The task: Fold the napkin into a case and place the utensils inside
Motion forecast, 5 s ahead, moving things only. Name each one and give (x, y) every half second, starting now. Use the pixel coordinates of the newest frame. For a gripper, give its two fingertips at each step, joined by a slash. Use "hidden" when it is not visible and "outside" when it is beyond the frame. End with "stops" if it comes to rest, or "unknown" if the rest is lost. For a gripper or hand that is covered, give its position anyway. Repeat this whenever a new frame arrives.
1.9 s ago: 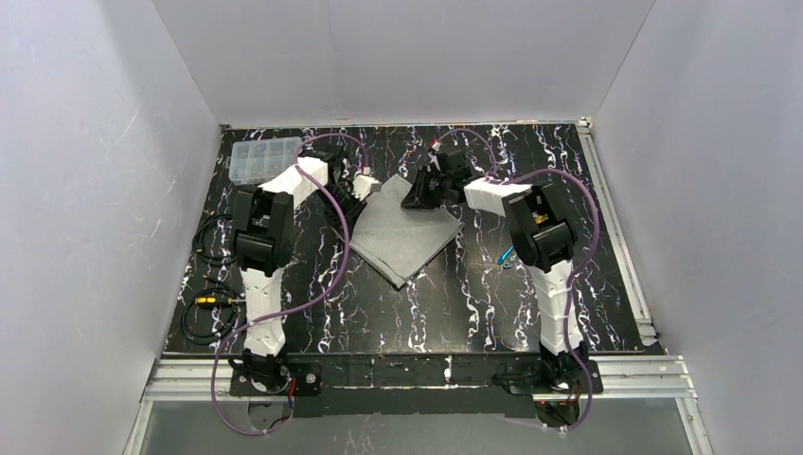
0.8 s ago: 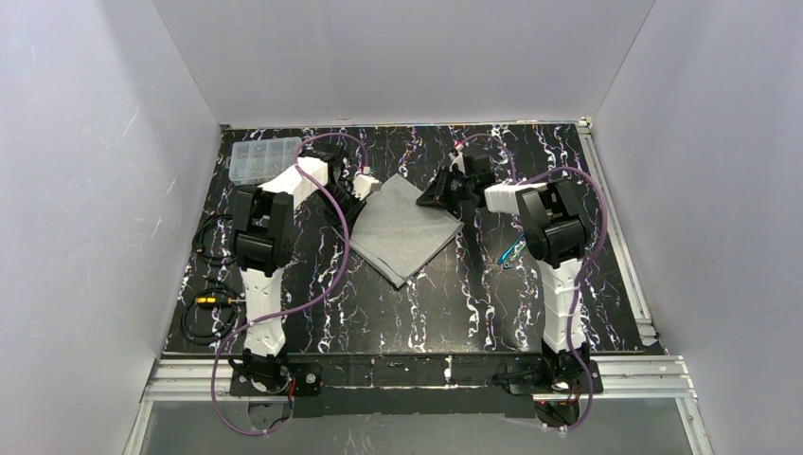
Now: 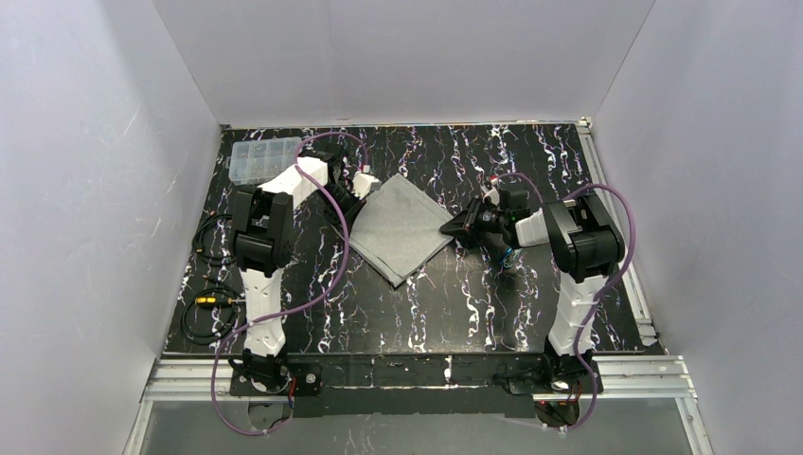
right gripper: (439, 227)/(443, 233) (437, 213)/(440, 218) (437, 230)/(440, 234) (430, 226)/(435, 230) (423, 221)/(429, 227) (416, 228)/(422, 235) (406, 255)/(414, 260) (397, 281)/(406, 286) stops

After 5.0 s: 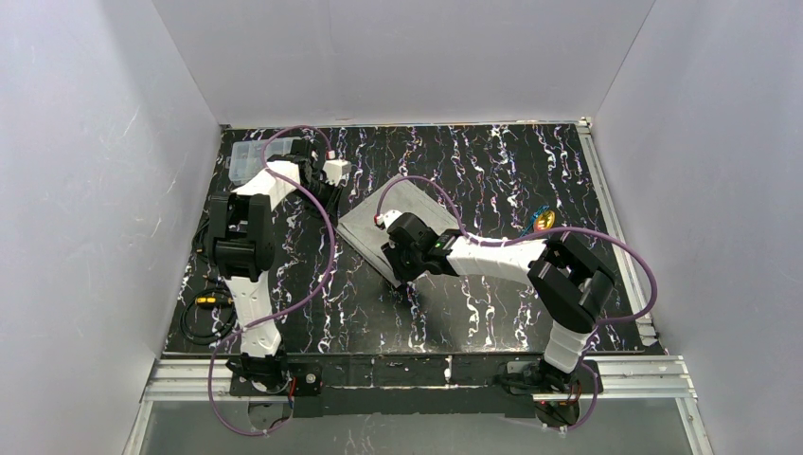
right gripper: (398, 284)/(406, 288) (399, 283)/(408, 286) (400, 278)/(409, 281) (398, 283)/(407, 287) (400, 285)/(409, 288) (402, 282)/(410, 284) (403, 286)/(411, 289) (410, 280)/(417, 283) (425, 259)/(431, 263) (440, 238)/(444, 243) (438, 233)/(441, 238)

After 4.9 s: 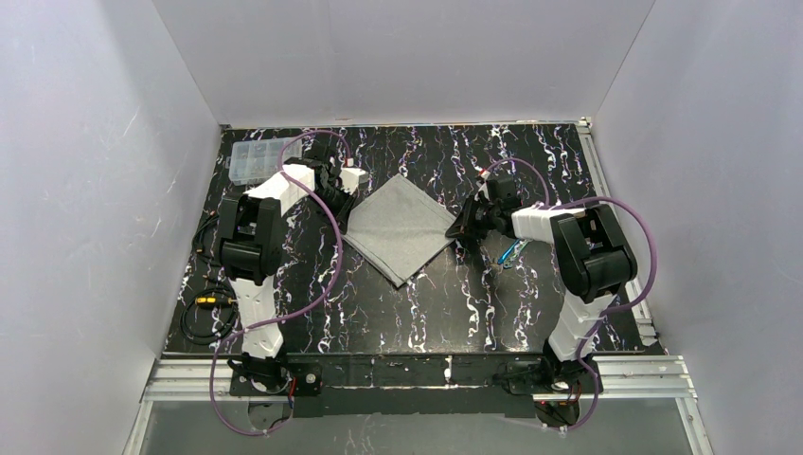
left gripper: (341, 233)/(346, 230) (341, 233)/(346, 230) (341, 233)/(346, 230) (341, 233)/(346, 230) (339, 221)/(345, 218) (372, 232)/(378, 229) (386, 240)/(392, 237) (374, 240)/(379, 237) (356, 239)/(361, 236) (341, 227)/(346, 223) (328, 206)/(335, 201)
right gripper: (445, 234)/(449, 239) (405, 231)/(409, 235) (394, 234)/(398, 238) (394, 233)/(397, 237) (393, 231)/(397, 235) (393, 231)/(397, 235) (393, 231)/(397, 236) (395, 233)/(399, 237) (399, 234)/(402, 238) (395, 238)/(401, 244) (387, 243)/(396, 254)

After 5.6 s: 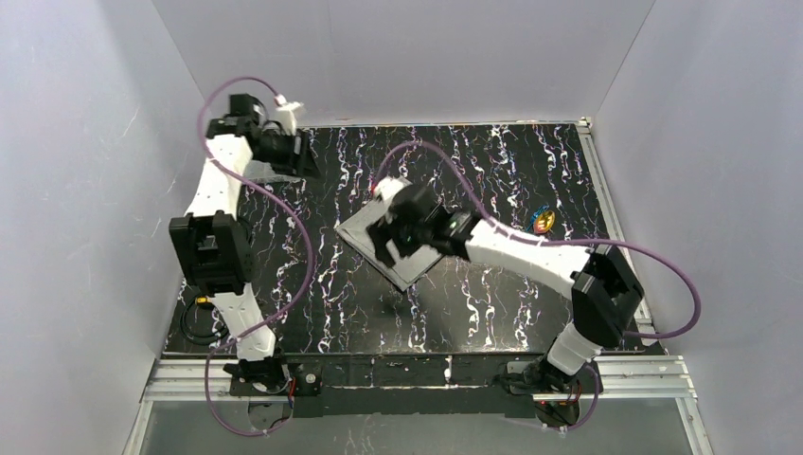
grey cloth napkin: (404, 233) (404, 233) (404, 233) (404, 232) (407, 232) (413, 238) (415, 238) (416, 238) (410, 247) (390, 274) (385, 306)
left gripper: (311, 178)/(320, 172) (292, 181)/(300, 173) (306, 211)/(317, 205) (319, 244)/(329, 239) (339, 260)/(351, 246) (353, 275)/(363, 260) (362, 277)/(370, 264) (370, 276)/(375, 266) (368, 277)/(372, 270) (346, 283)/(350, 278) (335, 279)/(340, 276)
right gripper: (375, 249)/(390, 266) (375, 285)/(398, 304) (385, 297)/(402, 310) (396, 299)/(407, 308) (408, 293)/(416, 297) (414, 298)/(423, 302) (420, 295)/(428, 300) (426, 291)/(433, 295) (430, 288)/(436, 293) (427, 287)/(433, 292) (426, 274)/(431, 278)

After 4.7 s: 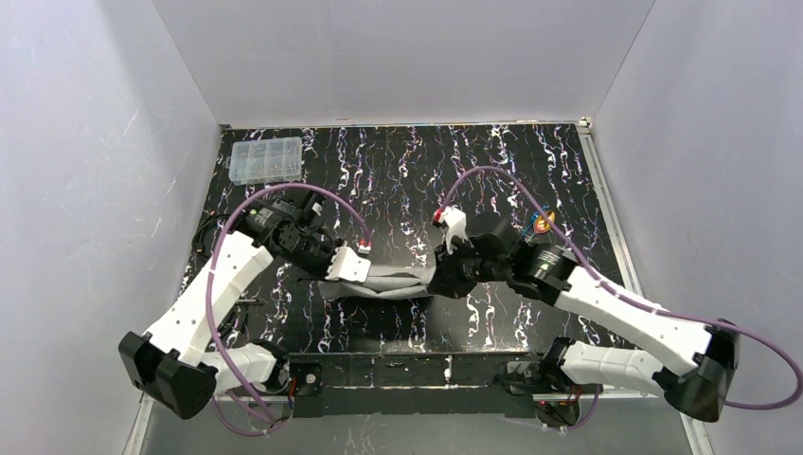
grey cloth napkin: (383, 283) (387, 301) (389, 279) (385, 259) (384, 255) (384, 255) (384, 255) (384, 255) (384, 255) (385, 254) (387, 250)
left gripper: (339, 285)/(343, 280) (339, 267)/(344, 264) (348, 233)/(353, 230) (353, 206)/(365, 196) (373, 196)/(394, 177) (404, 208)/(422, 193) (413, 220)/(427, 212) (415, 220)/(427, 214) (417, 220)/(427, 216) (420, 217)/(426, 215) (421, 211)/(428, 209)
right gripper: (427, 287)/(432, 292) (429, 264)/(434, 267) (432, 233)/(438, 235) (426, 208)/(434, 209) (434, 224)/(443, 227) (446, 261)/(454, 266) (439, 268)/(447, 274) (437, 273)/(444, 279) stops

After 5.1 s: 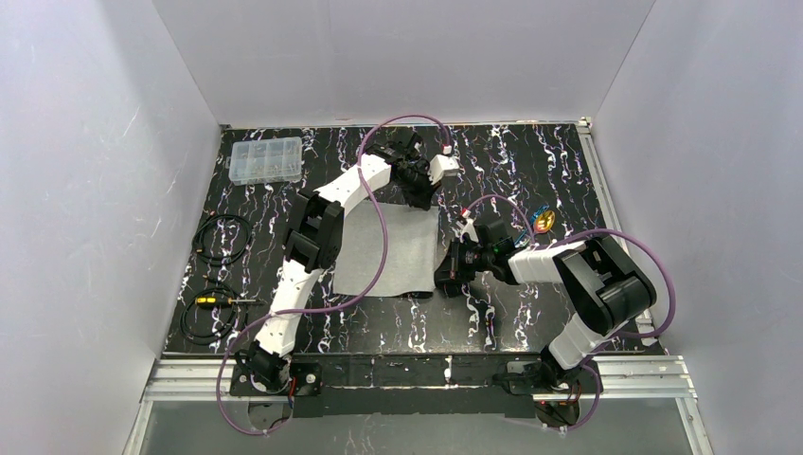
left gripper: (422, 210)/(428, 209) (422, 215)/(428, 214) (422, 215)/(428, 214) (419, 211)/(429, 206) (406, 203)/(423, 190) (382, 203)/(397, 196) (359, 202)/(371, 201) (361, 203)/(369, 203) (360, 209)/(367, 208) (340, 220)/(353, 216) (322, 229)/(341, 222)
right gripper: (435, 278)/(440, 284) (432, 275)/(438, 279) (429, 282)/(434, 286) (430, 283)/(435, 287) (425, 262)/(431, 266) (418, 240)/(424, 243) (412, 217)/(417, 221) (415, 218)/(420, 222) (417, 216)/(423, 220) (418, 222)/(433, 238) (418, 227)/(442, 254)

